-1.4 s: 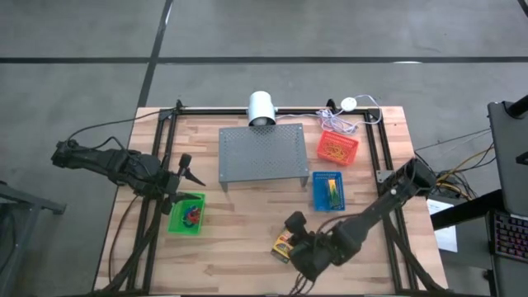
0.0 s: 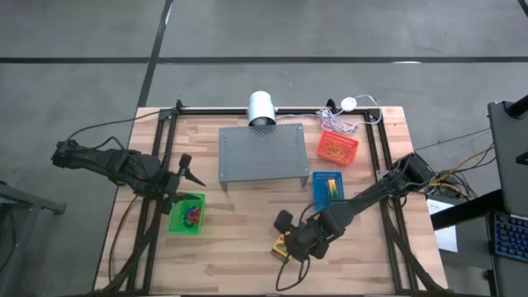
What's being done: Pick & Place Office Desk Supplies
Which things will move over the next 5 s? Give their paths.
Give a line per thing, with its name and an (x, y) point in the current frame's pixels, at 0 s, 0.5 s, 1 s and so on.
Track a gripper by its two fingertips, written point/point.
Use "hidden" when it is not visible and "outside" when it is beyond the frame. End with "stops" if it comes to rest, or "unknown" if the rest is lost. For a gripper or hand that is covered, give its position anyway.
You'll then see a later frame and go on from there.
yellow crayon box: (285, 245) (284, 246) (283, 246) (283, 247) (281, 247) (281, 247) (286, 250) (290, 252) (293, 254) stops
robot's right gripper: (297, 245)/(281, 233) (295, 250)/(279, 237) (294, 253)/(278, 239) (293, 250)/(278, 237) (293, 250)/(278, 236) (290, 253)/(275, 239) (293, 260)/(280, 244) (296, 263)/(288, 243) (298, 267)/(298, 245) stops

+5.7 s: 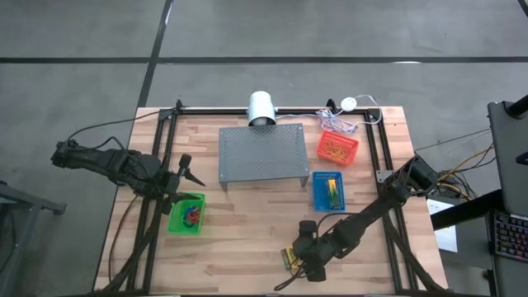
robot's right gripper: (298, 266)/(295, 244) (298, 266)/(295, 245) (297, 267)/(295, 246) (297, 267)/(295, 246) (297, 265)/(295, 249) (297, 262)/(295, 249) (299, 257)/(297, 249) (298, 255)/(298, 251) (300, 250)/(299, 248) stops

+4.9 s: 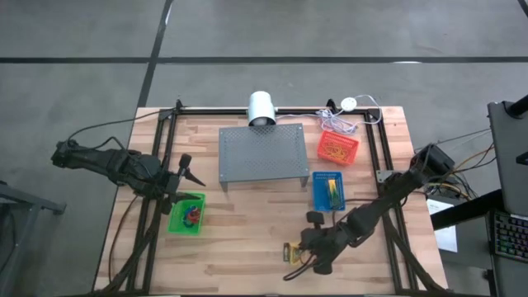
yellow crayon box: (297, 253) (299, 242) (308, 228) (320, 212) (329, 192) (326, 185) hidden hidden hidden hidden hidden
robot's right gripper: (300, 248)/(300, 247) (305, 237)/(305, 236) (313, 222)/(313, 221) (327, 211)/(328, 211) (338, 191)/(338, 191) (333, 181)/(333, 181) (330, 181)/(331, 180) (329, 182)/(330, 182) (327, 183)/(328, 183) stops

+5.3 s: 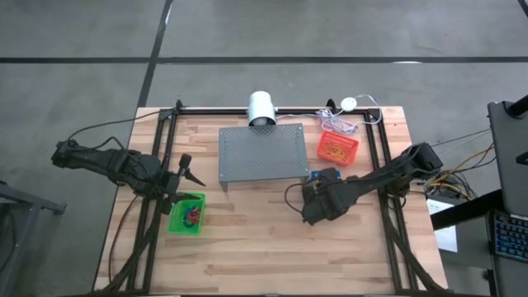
robot's right gripper: (325, 183)/(329, 183) (318, 176)/(322, 174) (306, 186)/(310, 182) (296, 193)/(299, 188) (292, 192)/(293, 186) (313, 154)/(317, 149) (325, 137)/(328, 134) (333, 128)/(336, 125) (333, 133)/(336, 127) (337, 141)/(340, 135) (339, 139)/(343, 134)

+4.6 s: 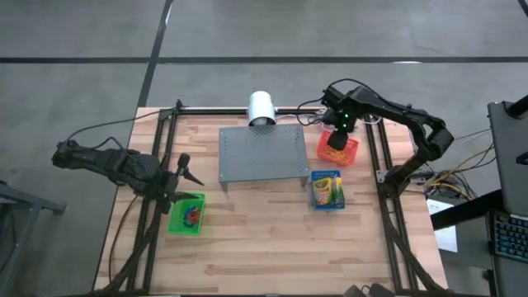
red basket of rubber bands: (337, 148) (337, 148) (337, 149) (337, 150) (337, 152) (337, 152) (337, 152) (336, 151) (334, 150) (333, 146) (333, 137)

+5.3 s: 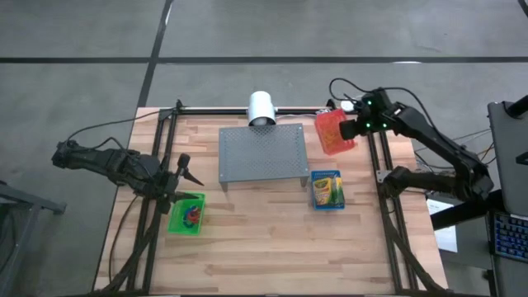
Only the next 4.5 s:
red basket of rubber bands: (335, 131) (328, 127) (312, 131) (299, 139) (294, 146) (292, 151) stops
robot's right gripper: (343, 130)/(343, 130) (337, 129)/(337, 129) (322, 129)/(322, 129) (311, 139)/(311, 139) (306, 150)/(306, 150) stops

